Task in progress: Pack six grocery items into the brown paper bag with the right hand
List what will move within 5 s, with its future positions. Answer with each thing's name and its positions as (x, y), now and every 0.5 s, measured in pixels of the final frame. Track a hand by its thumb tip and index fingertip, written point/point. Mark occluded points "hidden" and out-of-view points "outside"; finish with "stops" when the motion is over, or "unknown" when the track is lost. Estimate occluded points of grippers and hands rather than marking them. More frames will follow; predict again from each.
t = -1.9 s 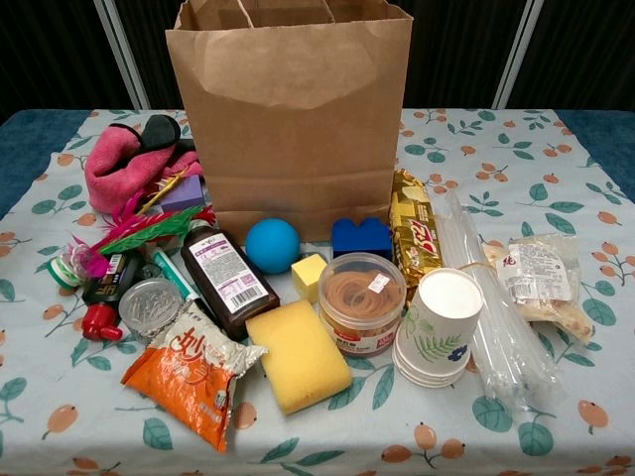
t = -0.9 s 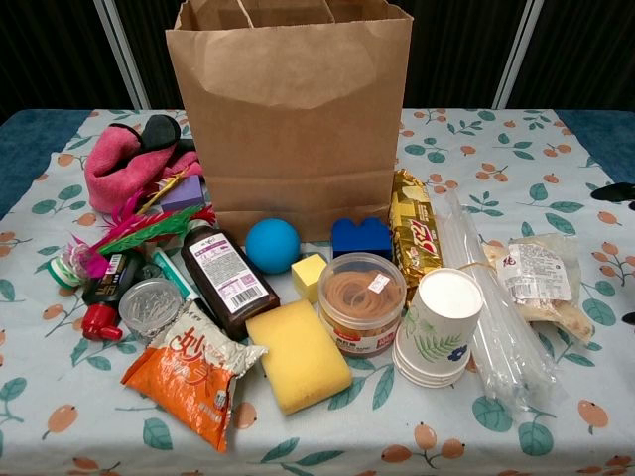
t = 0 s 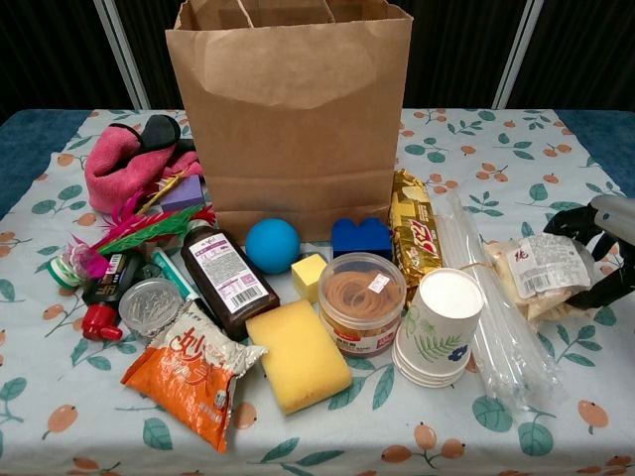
clear snack packet with white label: (541, 275) (495, 49) (372, 4) hidden hidden hidden hidden hidden hidden hidden hidden
stack of paper cups: (438, 328) (438, 328) (438, 328) (438, 328) (438, 328) (438, 328) (438, 328) (438, 309) (432, 153) hidden (325, 6)
clear jar of rubber bands: (361, 303) (361, 303) (361, 303) (361, 303) (361, 303) (361, 303) (361, 303) (359, 302) (345, 301) stops
right robot hand: (568, 301)/(546, 232) outside outside outside outside (538, 304)/(458, 188) (489, 363)/(409, 249) (453, 327)/(413, 260) (449, 176)/(422, 84) outside outside

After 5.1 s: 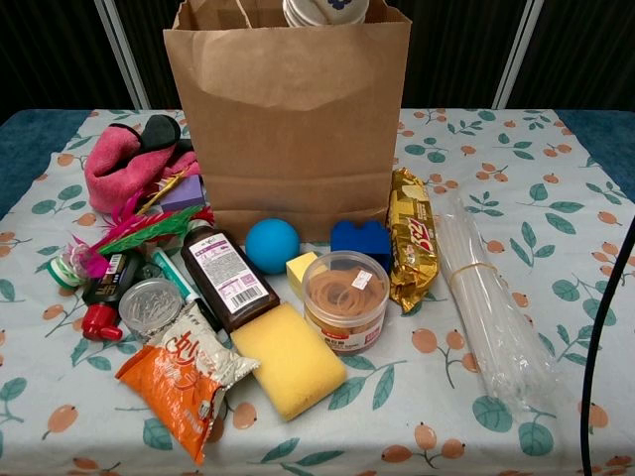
clear pack of straws: (493, 312) (493, 312) (493, 312) (493, 312) (493, 312) (502, 317) (514, 319) (528, 270) hidden hidden (346, 5)
right robot hand: outside outside (615, 178)/(504, 72) (575, 288)/(461, 249) (527, 311)/(437, 286) (534, 318)/(473, 307) (558, 328)/(494, 317) (573, 266)/(509, 258) outside outside outside

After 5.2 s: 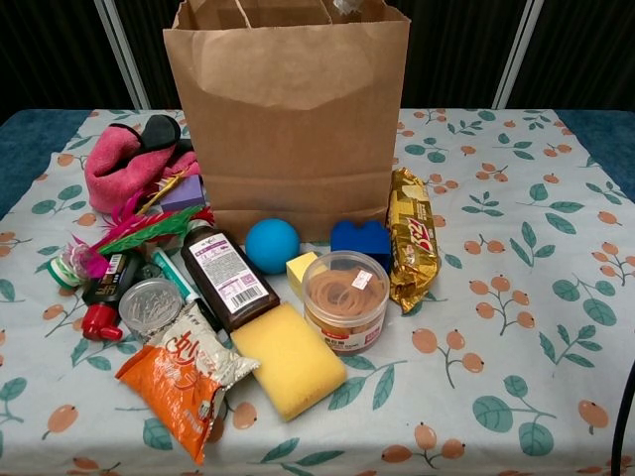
clear pack of straws: (346, 5) (343, 9) (255, 13) (203, 16) stops
clear jar of rubber bands: (345, 301) (345, 301) (345, 301) (345, 301) (345, 301) (345, 301) (345, 301) (350, 307) (344, 285) (329, 248) hidden
right robot hand: outside outside outside (633, 109)/(524, 32) (604, 214)/(491, 123) (504, 293)/(383, 210) (433, 315)/(317, 240) (404, 324)/(305, 265) (381, 308)/(295, 252) (367, 276)/(280, 209) outside

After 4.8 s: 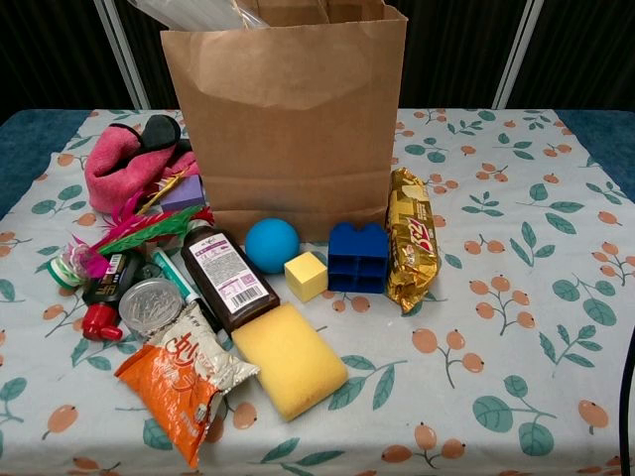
clear pack of straws: (203, 16) (203, 16) (223, 22) (206, 20) (201, 17) stops
gold biscuit packet: (412, 239) (412, 239) (412, 239) (412, 239) (412, 239) (412, 239) (412, 239) (437, 240) (458, 244) (465, 246) (467, 246)
right robot hand: outside outside outside outside (554, 229)/(430, 158) (500, 259)/(386, 196) (466, 280)/(361, 215) (503, 271)/(394, 200) (515, 250)/(403, 180) (518, 245)/(405, 206) (509, 254)/(416, 229)

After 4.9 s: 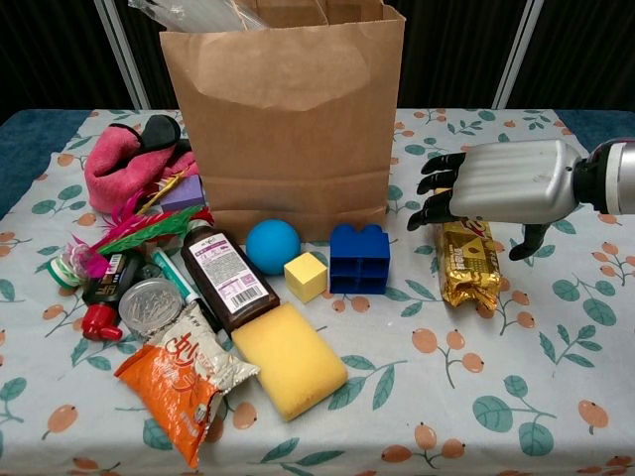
gold biscuit packet: (465, 246) (473, 247) hidden hidden (304, 8) (297, 9) (336, 16) hidden hidden hidden hidden
right robot hand: (511, 256)/(409, 227) (499, 249)/(446, 235) outside outside outside outside outside outside (476, 237)/(337, 129) (365, 341)/(217, 286) (262, 391)/(126, 355)

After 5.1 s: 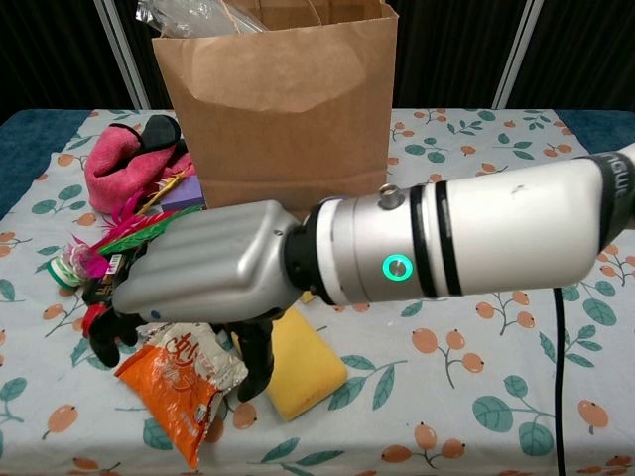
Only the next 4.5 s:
orange and white snack bag: (184, 380) (184, 382) (187, 375) (157, 325) (52, 20) hidden (385, 3) (382, 2) hidden hidden
right robot hand: (243, 397)/(110, 363) (259, 419)/(145, 393) (222, 395)/(180, 384) (186, 350)/(177, 335) outside outside outside outside outside outside

